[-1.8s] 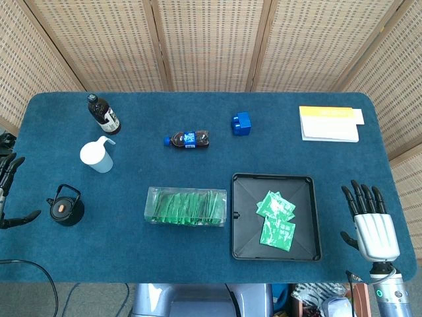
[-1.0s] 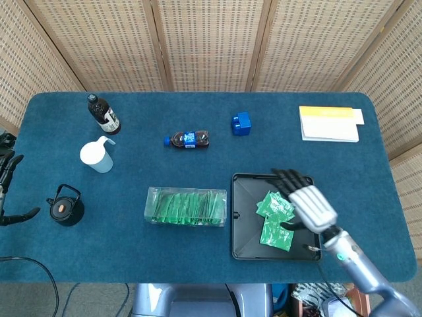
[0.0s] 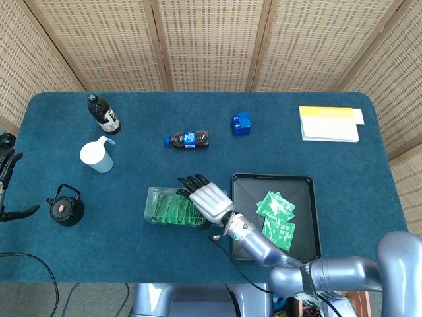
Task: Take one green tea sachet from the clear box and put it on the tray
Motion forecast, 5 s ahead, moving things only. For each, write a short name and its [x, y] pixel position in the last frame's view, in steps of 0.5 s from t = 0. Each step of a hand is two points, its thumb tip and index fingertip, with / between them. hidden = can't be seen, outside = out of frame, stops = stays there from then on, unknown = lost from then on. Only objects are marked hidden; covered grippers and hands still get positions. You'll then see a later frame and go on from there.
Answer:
clear plastic box with hinged lid: [186, 206] [185, 205] [185, 201] [186, 197] [186, 193] stops
left robot hand: [39, 206]/[22, 154] [37, 205]/[20, 153] [35, 205]/[17, 152] [36, 205]/[19, 152] [40, 206]/[24, 153] [41, 207]/[26, 154] [44, 208]/[30, 155] [45, 208]/[32, 156] stops
right robot hand: [201, 227]/[177, 192] [196, 215]/[181, 192] [194, 195]/[182, 174] [195, 179]/[186, 161] [196, 174]/[190, 160] [193, 188]/[184, 179] [193, 207]/[183, 199] [197, 208]/[189, 201] [198, 211]/[191, 205] [198, 211]/[192, 207] [199, 211]/[194, 206]

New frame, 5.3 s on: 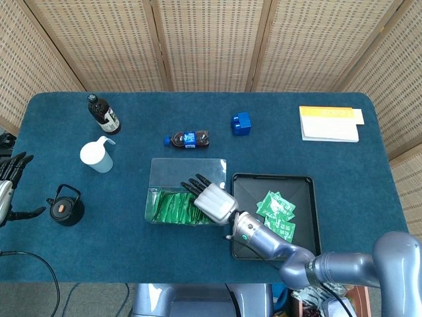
right robot hand: [200, 209]/[195, 205] [197, 209]/[193, 205] [196, 209]/[193, 204] [194, 207]/[189, 203] [194, 206]/[189, 201] [194, 207]/[190, 202] [194, 205]/[188, 200] [195, 203]/[188, 197] [195, 204]/[187, 198] [195, 204]/[189, 199] [197, 205]/[194, 201]

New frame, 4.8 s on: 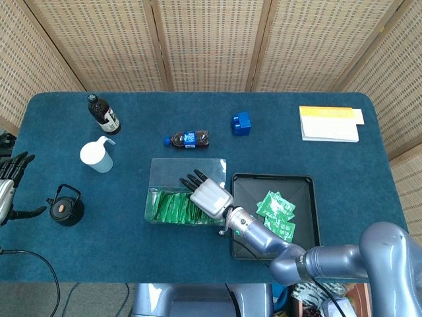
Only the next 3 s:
green tea sachet: [200, 207] [200, 207] [200, 206] [205, 204] [227, 199] [262, 209] [253, 209]
right robot hand: [196, 204]/[192, 200] [198, 205]/[195, 202] [198, 204]/[196, 202] [201, 198]/[199, 194] [224, 192]/[219, 185] [271, 209]/[261, 190] [291, 217]/[277, 180]

